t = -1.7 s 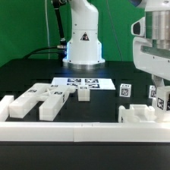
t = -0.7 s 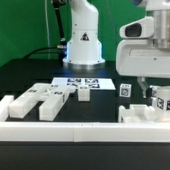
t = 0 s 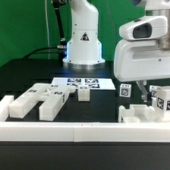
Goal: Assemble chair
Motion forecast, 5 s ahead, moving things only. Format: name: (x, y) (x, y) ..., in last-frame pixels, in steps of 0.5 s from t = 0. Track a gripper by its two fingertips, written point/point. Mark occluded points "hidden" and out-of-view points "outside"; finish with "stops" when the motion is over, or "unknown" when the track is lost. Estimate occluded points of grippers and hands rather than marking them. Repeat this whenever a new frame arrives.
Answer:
gripper: (151, 100)/outside (156, 99)/outside (162, 98)/outside (159, 98)/outside (159, 97)/outside (159, 97)/(168, 100) (161, 97)/(168, 101) (157, 94)/outside (153, 96)/outside (152, 97)/outside (153, 99)/outside

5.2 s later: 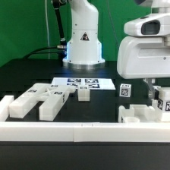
gripper: (159, 99)/outside (161, 99)/outside (160, 98)/outside (160, 98)/outside (161, 97)/outside (155, 96)/outside (151, 97)/outside (153, 96)/outside (160, 96)/outside (163, 96)/outside (161, 96)/outside

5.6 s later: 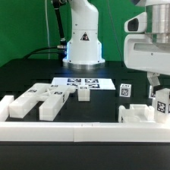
gripper: (161, 95)/outside (164, 94)/outside (163, 94)/outside (156, 93)/outside (152, 95)/outside (153, 96)/outside (159, 96)/outside (161, 96)/outside (160, 95)/outside (162, 95)/outside (165, 94)/outside

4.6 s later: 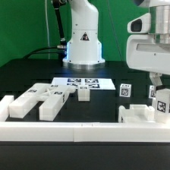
white chair leg: (164, 107) (164, 107) (164, 107) (164, 107) (164, 107) (164, 107) (161, 107) (158, 106) (157, 106) stops
white chair seat: (143, 116) (143, 116) (143, 116) (143, 116) (143, 116) (143, 116) (141, 115) (139, 115) (138, 115) stops
gripper: (162, 95)/outside (165, 94)/outside (157, 93)/outside (152, 96)/outside (152, 97)/outside (159, 97)/outside (161, 96)/outside (155, 95)/outside (147, 95)/(168, 98) (139, 87)/outside (137, 87)/outside

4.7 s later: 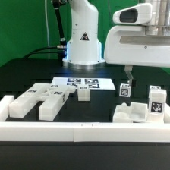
white chair leg: (84, 92) (84, 92) (84, 92) (84, 92) (84, 92) (84, 92) (84, 92) (84, 92) (84, 92) (84, 92) (87, 90)
gripper: (137, 87)/outside (134, 87)/(167, 89) (96, 76)/(126, 77) (94, 79)/(123, 80) (79, 84)/(104, 85) (78, 84)/(103, 83) (75, 85)/(100, 85) (75, 87)/(99, 87) (74, 92)/(98, 92) (74, 94)/(97, 94) (80, 94)/(90, 94)

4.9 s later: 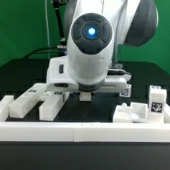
white chair leg: (85, 92) (95, 81) (102, 71) (109, 69) (114, 74) (116, 78) (119, 80) (122, 85) (123, 87) (125, 90) (125, 95)
gripper: (80, 94)/(90, 94) (85, 88)/(95, 88) (98, 69)/(110, 69) (101, 71)/(113, 72) (107, 69)/(121, 69) (112, 71)/(126, 71) (113, 71)/(128, 71) (116, 75)/(131, 75) (117, 77)/(132, 77) (119, 79)/(134, 79) (119, 84)/(133, 84)

